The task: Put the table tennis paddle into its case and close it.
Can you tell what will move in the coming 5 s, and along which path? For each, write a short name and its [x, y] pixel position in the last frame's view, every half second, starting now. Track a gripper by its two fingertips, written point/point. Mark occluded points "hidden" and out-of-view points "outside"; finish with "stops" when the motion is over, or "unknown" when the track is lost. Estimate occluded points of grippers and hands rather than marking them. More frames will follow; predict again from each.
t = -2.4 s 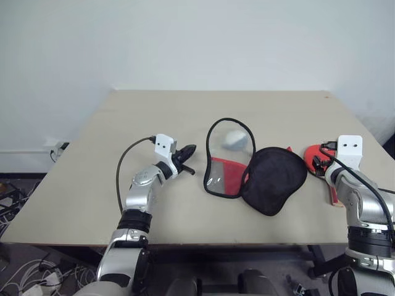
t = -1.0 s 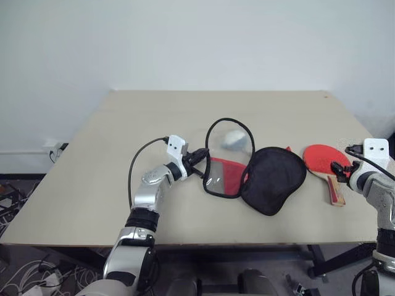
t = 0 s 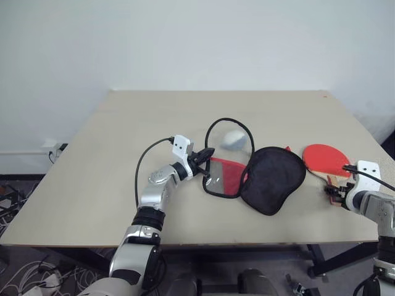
red table tennis paddle: [327, 168] [325, 168] [324, 167] [326, 158] [330, 142] [316, 146] [299, 154] [285, 161] [283, 158] [281, 155] [278, 168]
right gripper: [325, 187]/[337, 185] [323, 187]/[335, 186] [324, 186]/[332, 187] [324, 177]/[331, 179] [323, 162]/[330, 165] [310, 162]/[316, 167] [294, 168]/[299, 174] [281, 173]/[285, 180] [280, 173]/[284, 180] [279, 174]/[283, 181] [275, 181]/[277, 190]

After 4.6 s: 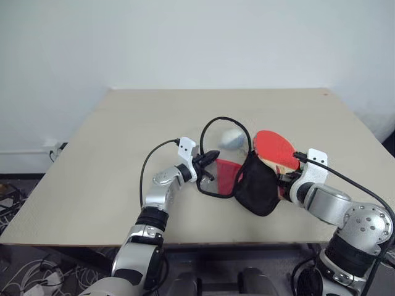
red table tennis paddle: [277, 158] [279, 167] [280, 166] [278, 170] [275, 172] [272, 175] stops
left gripper: [220, 152]/[216, 157] [220, 152]/[217, 157] [221, 152]/[217, 157] [221, 152]/[218, 157] [221, 152]/[217, 157] [220, 153]/[217, 158] [219, 150]/[215, 155] [217, 148]/[214, 153] [215, 145]/[212, 150] [211, 145]/[208, 150] [206, 147]/[202, 151]
right gripper: [277, 176]/[281, 183] [276, 179]/[277, 189] [277, 174]/[277, 185] [275, 178]/[275, 189] [273, 179]/[276, 190] [272, 179]/[278, 191] [277, 187]/[285, 182] [276, 192]/[286, 179] [271, 192]/[281, 180] [269, 188]/[279, 177] [271, 182]/[282, 173]

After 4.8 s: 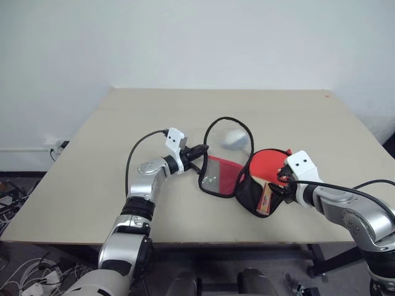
black and red paddle case: [252, 168] [252, 168] [252, 168] [256, 168] [261, 171] [266, 177] [270, 180] stops
left gripper: [208, 146]/[204, 151] [202, 147]/[199, 152] [202, 158]/[199, 162] [222, 153]/[218, 157] [237, 158]/[233, 162] [248, 171]/[244, 174] [252, 179]/[248, 181] [242, 179]/[237, 181] [231, 178]/[226, 181] [239, 187]/[234, 189] [246, 189]/[239, 194]
right gripper: [268, 184]/[279, 175] [276, 177]/[285, 169] [283, 170]/[293, 163] [293, 166]/[302, 167] [303, 162]/[310, 167] [313, 159]/[318, 166] [317, 157]/[321, 165] [312, 159]/[315, 167] [306, 161]/[310, 168] stops

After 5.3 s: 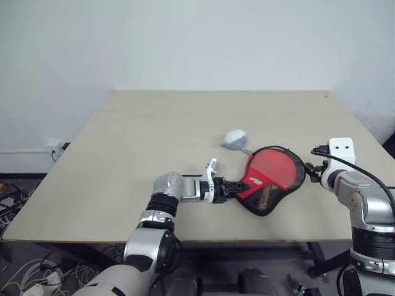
red table tennis paddle: [270, 175] [270, 175] [267, 175] [254, 181] [246, 192] [238, 201] [235, 208] [234, 211] [236, 208] stops
black and red paddle case: [269, 179] [269, 180] [266, 181] [253, 187] [244, 199] [235, 208] [232, 216] [231, 220] [233, 216] stops
blue and white plush keychain: [235, 139] [235, 139] [234, 139] [229, 142] [228, 149] [223, 156] [220, 160] stops
left gripper: [250, 186]/[243, 194] [252, 193]/[246, 195] [247, 193]/[244, 195] [231, 199]/[228, 201] [219, 213]/[215, 215] [208, 225]/[204, 226] [204, 234]/[200, 236] [202, 239]/[198, 240] [205, 230]/[200, 232] [204, 221]/[197, 225] [202, 192]/[195, 197]
right gripper: [306, 163]/[310, 170] [306, 164]/[310, 171] [306, 166]/[310, 172] [305, 167]/[309, 173] [304, 168]/[308, 175] [303, 168]/[306, 174] [302, 168]/[305, 174] [301, 167]/[305, 173] [299, 166]/[304, 173] stops

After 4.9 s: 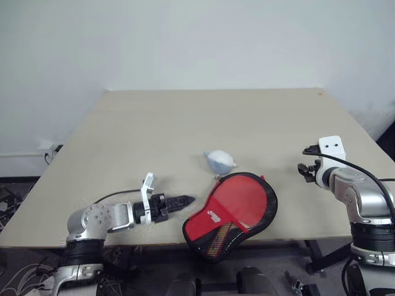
left gripper: [195, 198]/[188, 203] [230, 166]/[223, 171] [243, 181]/[239, 172] [249, 187]/[245, 176] [256, 191]/[251, 179] [251, 195]/[247, 189] [246, 197]/[244, 195] stops
right gripper: [299, 165]/[303, 171] [296, 163]/[300, 170] [295, 162]/[299, 169] [295, 162]/[299, 168] [295, 161]/[299, 168] [297, 160]/[301, 167] [291, 158]/[298, 163] [258, 155]/[277, 150] [242, 153]/[259, 149] [231, 158]/[245, 152] [219, 162]/[230, 155]

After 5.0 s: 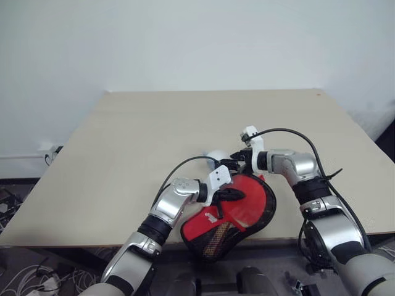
red table tennis paddle: [234, 207] [234, 207] [234, 207] [234, 207] [234, 207] [235, 205] [244, 205] [247, 206] stops
black and red paddle case: [230, 216] [230, 216] [230, 216] [230, 216] [230, 215] [230, 213] [238, 212] [241, 212] stops
blue and white plush keychain: [219, 162] [220, 161] [220, 160] [225, 156] [233, 148] [255, 149] [280, 153] [290, 156] [298, 168] [299, 179] [301, 191]
right gripper: [219, 162]/[230, 155] [220, 167]/[233, 159] [222, 164]/[230, 161] [226, 161]/[230, 159] [233, 154]/[237, 154] [255, 154]/[258, 154] [281, 160]/[285, 158] [292, 164]/[296, 160] [306, 179]/[309, 175] [307, 188]/[310, 184] [310, 199]/[314, 195]

